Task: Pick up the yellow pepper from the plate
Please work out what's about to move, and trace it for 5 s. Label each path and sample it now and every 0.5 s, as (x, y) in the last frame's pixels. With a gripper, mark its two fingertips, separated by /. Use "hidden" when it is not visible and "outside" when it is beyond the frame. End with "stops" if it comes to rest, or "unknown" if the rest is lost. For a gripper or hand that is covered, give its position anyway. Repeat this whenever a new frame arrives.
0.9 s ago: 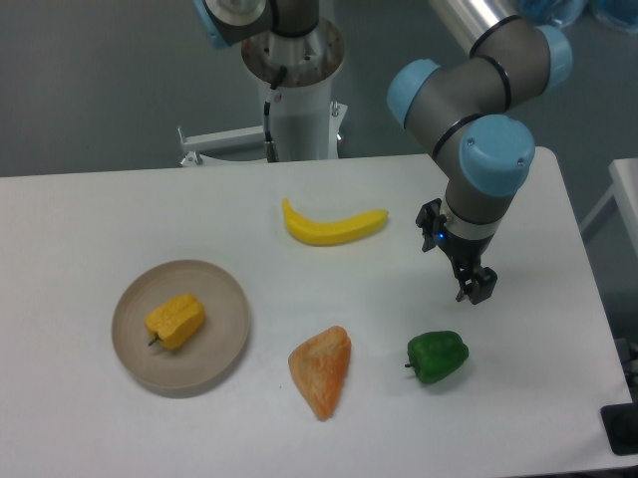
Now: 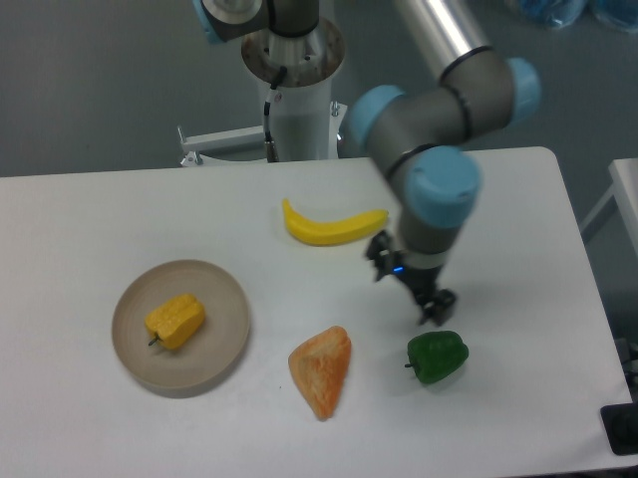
yellow pepper: (175, 321) (175, 321) (175, 321) (175, 321) (175, 321) (217, 307) (279, 287) (345, 271) (411, 270) (421, 262) (430, 256)
gripper: (424, 322)/(381, 284) (283, 328)/(240, 294) (221, 322)/(179, 289) (203, 330)/(161, 301) (201, 336)/(161, 308) (179, 326)/(179, 326) (237, 297)/(237, 297) (366, 270)/(366, 270) (425, 276)/(425, 275) (437, 269)/(436, 267) (439, 256)/(438, 255)

